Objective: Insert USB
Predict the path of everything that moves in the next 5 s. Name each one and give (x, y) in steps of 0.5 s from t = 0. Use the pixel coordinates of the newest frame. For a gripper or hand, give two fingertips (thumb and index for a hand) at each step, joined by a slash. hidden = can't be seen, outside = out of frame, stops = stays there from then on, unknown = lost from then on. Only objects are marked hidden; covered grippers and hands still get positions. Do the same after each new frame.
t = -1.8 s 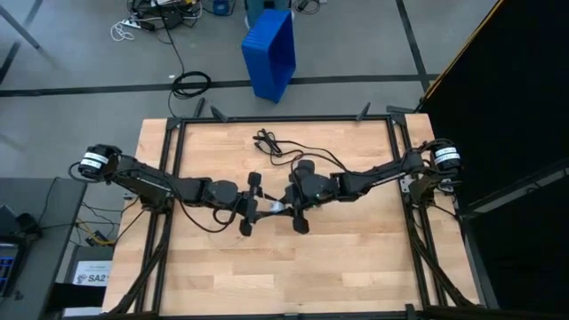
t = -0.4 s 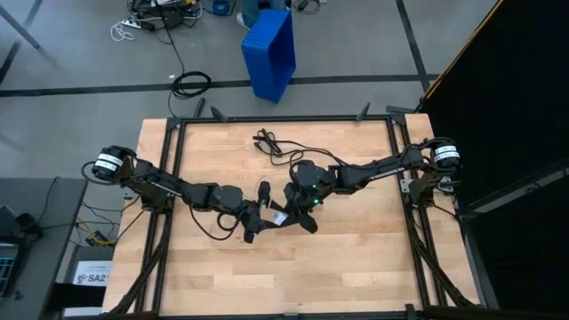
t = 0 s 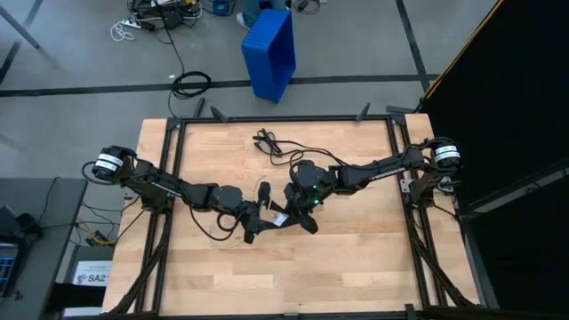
white USB charger: (280, 218) (282, 215) (280, 210) (278, 202) (275, 195) stops
black power strip tower: (304, 176) (304, 176) (304, 176) (304, 176) (304, 176) (304, 176) (304, 176) (300, 173) (296, 172) (296, 170) (296, 184)
thin pale USB cable: (245, 218) (245, 218) (244, 216) (240, 214) (237, 212) stops
robot's left gripper: (286, 212)/(282, 225) (286, 211)/(283, 221) (285, 204)/(283, 214) (283, 200)/(281, 209) (283, 192)/(281, 202) (274, 184)/(274, 194) (274, 183)/(274, 193) (274, 185)/(274, 195) stops
robot's right gripper: (280, 223)/(279, 219) (279, 221)/(277, 214) (282, 209)/(280, 201) (294, 178)/(296, 169) (307, 171)/(309, 162) (316, 170)/(319, 159) (314, 173)/(318, 157) (308, 175)/(311, 159) (296, 176)/(299, 159) (295, 172)/(297, 162) (297, 185)/(294, 177)

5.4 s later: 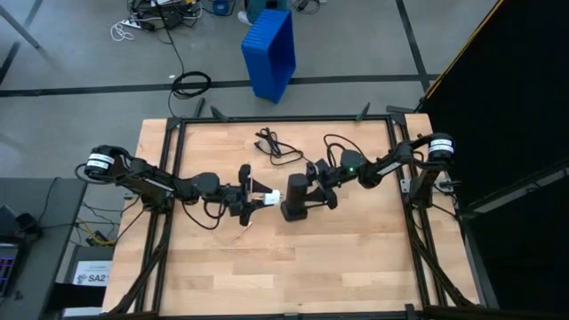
black power strip tower: (294, 197) (294, 204) (293, 209) stops
robot's left gripper: (274, 192)/(274, 201) (274, 192)/(274, 202) (274, 196)/(274, 205) (274, 196)/(274, 205) (274, 195)/(274, 205) (280, 197)/(280, 207) (281, 195)/(281, 204) (281, 196)/(281, 204) stops
robot's right gripper: (298, 198)/(293, 189) (298, 209)/(292, 200) (297, 209)/(292, 200) (297, 209)/(292, 199) (298, 210)/(292, 200) (298, 210)/(292, 200) (299, 213)/(293, 204) (298, 212)/(292, 203) stops

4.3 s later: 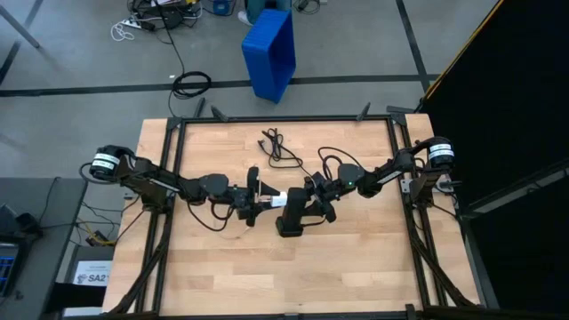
white USB charger: (279, 199) (279, 200) (279, 200) (278, 201) (277, 196) (282, 186) (286, 173) (289, 173) stops
black power strip tower: (293, 212) (292, 212) (292, 212) (292, 212) (293, 208) (294, 198) (300, 183) stops
robot's left gripper: (282, 197)/(281, 206) (284, 200)/(282, 208) (284, 199)/(283, 208) (285, 197)/(283, 208) (284, 189)/(283, 200) (281, 184)/(281, 195) (277, 189)/(276, 200) (269, 188)/(269, 195) (268, 197)/(268, 197) (266, 196)/(266, 196) (264, 193)/(264, 193)
robot's right gripper: (295, 210)/(290, 202) (295, 212)/(290, 203) (294, 211)/(289, 202) (294, 210)/(289, 201) (294, 207)/(289, 198) (298, 198)/(293, 188) (300, 186)/(300, 175) (303, 186)/(304, 174) (302, 187)/(304, 175) (301, 189)/(305, 170) (317, 187)/(320, 169)

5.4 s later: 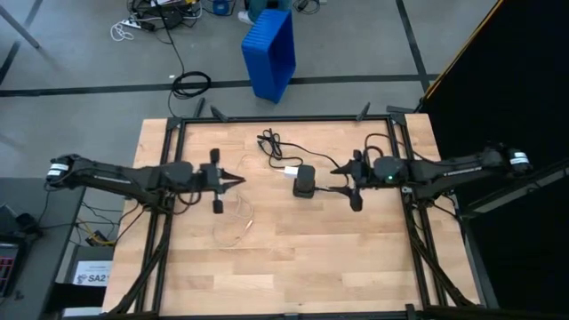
robot's left gripper: (246, 179)/(246, 179) (226, 170)/(226, 170) (221, 171)/(221, 171) (221, 173)/(221, 173) (222, 176)/(222, 176) (222, 178)/(222, 178) (222, 180)/(222, 180) (223, 181)/(223, 181) (223, 182)/(223, 182) (226, 185)/(226, 185) (227, 179)/(227, 179)
robot's right gripper: (329, 186)/(330, 173) (345, 179)/(345, 177) (356, 175)/(356, 175) (357, 173)/(357, 173) (355, 178)/(355, 178) (353, 171)/(353, 171) stops

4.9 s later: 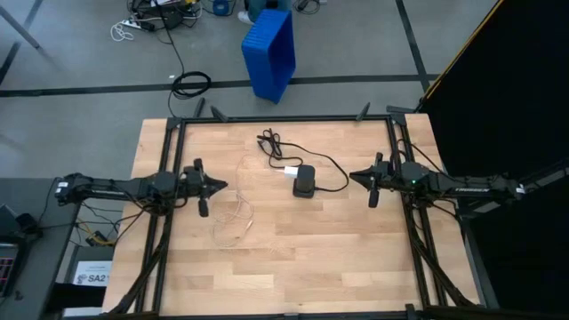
white USB charger: (291, 172) (291, 172) (291, 172) (291, 172) (291, 172) (290, 173) (290, 173) (288, 175) (284, 181) (283, 184) (275, 181)
black power strip tower: (304, 181) (304, 181) (304, 181) (304, 181) (304, 181) (303, 182) (302, 183) (300, 186) (297, 191) stops
passerby's hand: outside outside outside outside outside outside outside (182, 7)/(188, 11) (107, 28)/(115, 31) outside outside
robot's left gripper: (228, 185)/(228, 185) (229, 166)/(229, 168) (249, 166)/(252, 174) (267, 167)/(271, 180) (274, 164)/(279, 181) (277, 169)/(280, 185) (278, 170)/(280, 186) (280, 174)/(282, 189) (286, 176)/(288, 189) (289, 180)/(289, 186) (282, 175)/(282, 180)
robot's right gripper: (350, 175)/(350, 175) (346, 166)/(346, 166) (329, 170)/(330, 166) (318, 179)/(321, 166) (301, 186)/(305, 168) (294, 185)/(296, 173) (294, 185)/(296, 173) (290, 187)/(291, 176) (288, 194)/(288, 182) stops

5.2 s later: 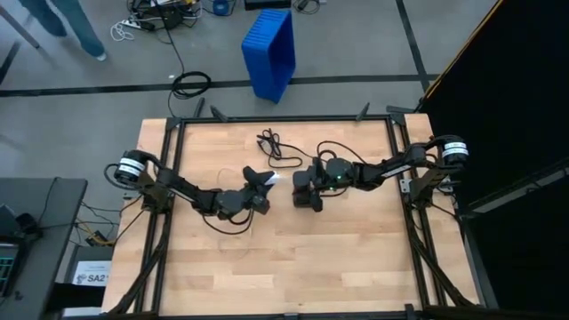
white USB charger: (271, 180) (268, 183) (268, 183) (270, 184) (273, 186) (276, 189) stops
robot's left gripper: (275, 172)/(276, 178) (273, 176)/(275, 183) (274, 177)/(276, 184) (276, 181)/(277, 188) (284, 185)/(285, 192) (284, 185)/(285, 192) (283, 187)/(284, 193) (283, 187)/(285, 194) (276, 186)/(278, 195) (273, 186)/(275, 191) (265, 180)/(267, 184)
robot's right gripper: (293, 191)/(294, 180) (295, 186)/(296, 173) (296, 189)/(300, 170) (301, 182)/(305, 164) (283, 194)/(284, 176) (275, 196)/(276, 179) (275, 196)/(276, 180) (276, 195)/(276, 190) stops

